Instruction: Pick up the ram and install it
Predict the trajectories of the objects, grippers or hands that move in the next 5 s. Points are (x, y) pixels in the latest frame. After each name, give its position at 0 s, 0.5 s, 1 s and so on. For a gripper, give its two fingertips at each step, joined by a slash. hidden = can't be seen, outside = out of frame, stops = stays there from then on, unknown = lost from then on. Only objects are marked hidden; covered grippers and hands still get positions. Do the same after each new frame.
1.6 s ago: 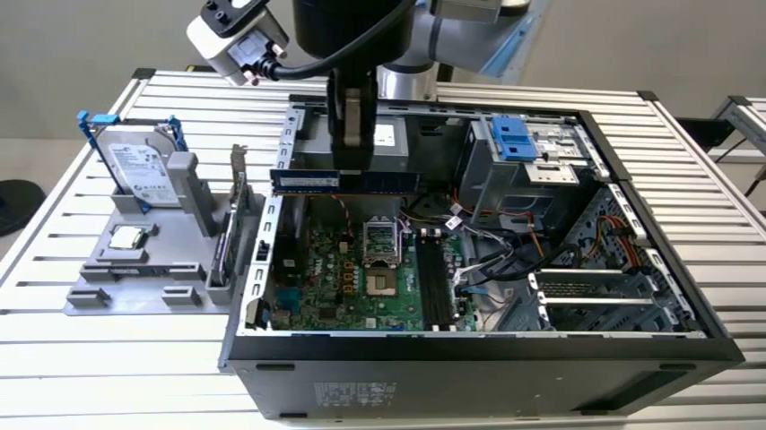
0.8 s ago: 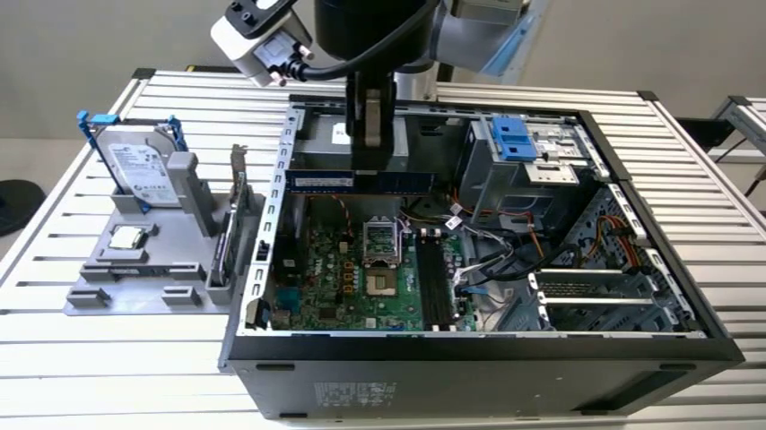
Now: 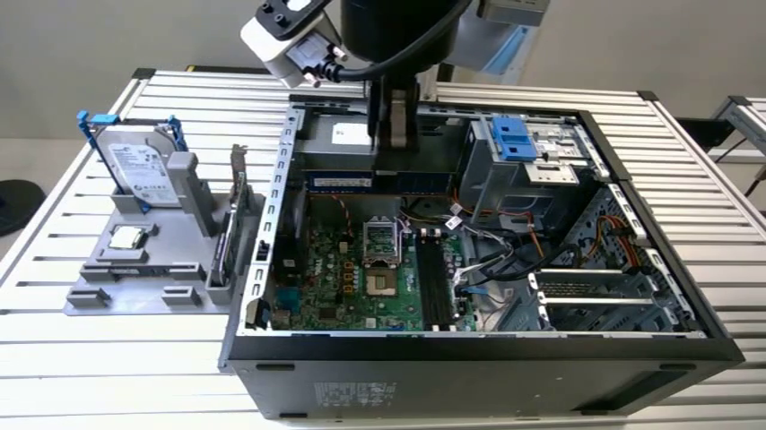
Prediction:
RAM module: (378, 183) (389, 183) (399, 183) (409, 183) (421, 183) (431, 184) (441, 184) (451, 184) (460, 184) (470, 185) (479, 185)
gripper: (382, 190)/(382, 183) (395, 190)/(394, 183) (406, 190)/(405, 183) (416, 190)/(415, 183) (426, 190)/(425, 184) (436, 190)/(435, 184) (446, 191)/(444, 184) (455, 191)/(454, 184) (464, 191)/(463, 184) (473, 191)/(471, 184) (482, 191)/(480, 184)

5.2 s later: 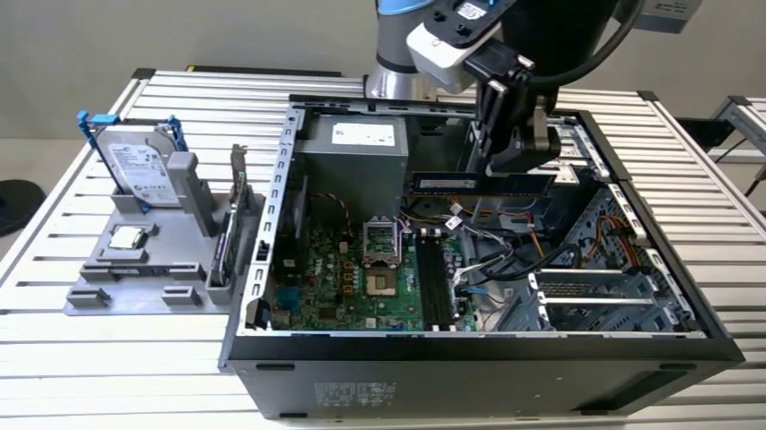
RAM module: (482, 185) (491, 185) (499, 185) (505, 185) (506, 185) (506, 185) (506, 184) (505, 180) (504, 176) (503, 172) (502, 170)
gripper: (485, 191)/(483, 184) (494, 191)/(492, 184) (503, 191)/(500, 184) (510, 191)/(508, 185) (511, 191)/(508, 185) (511, 191)/(508, 185) (510, 190)/(508, 183) (509, 186)/(506, 179) (508, 182)/(505, 176) (506, 178)/(504, 172) (505, 175)/(502, 169)

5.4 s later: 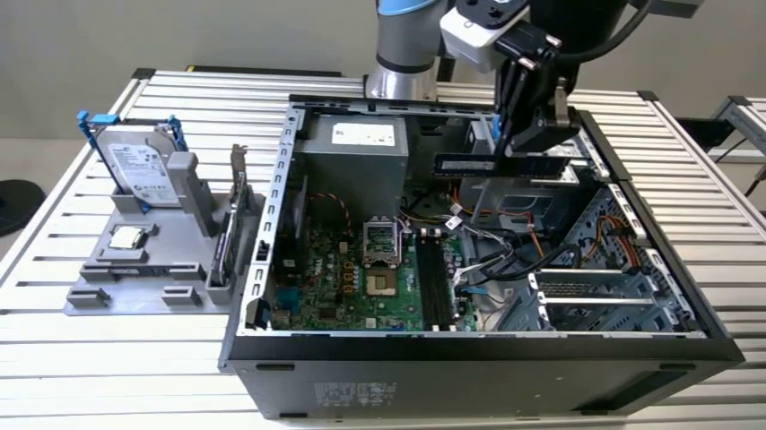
RAM module: (502, 167) (500, 164) (499, 161) (497, 158) (496, 155) (496, 151) (495, 149) (494, 147) stops
gripper: (504, 172)/(501, 166) (503, 169)/(500, 163) (502, 166)/(499, 160) (501, 163)/(498, 157) (499, 159)/(497, 154) (498, 157)/(496, 151) (497, 154)/(495, 148) (496, 151)/(494, 146) stops

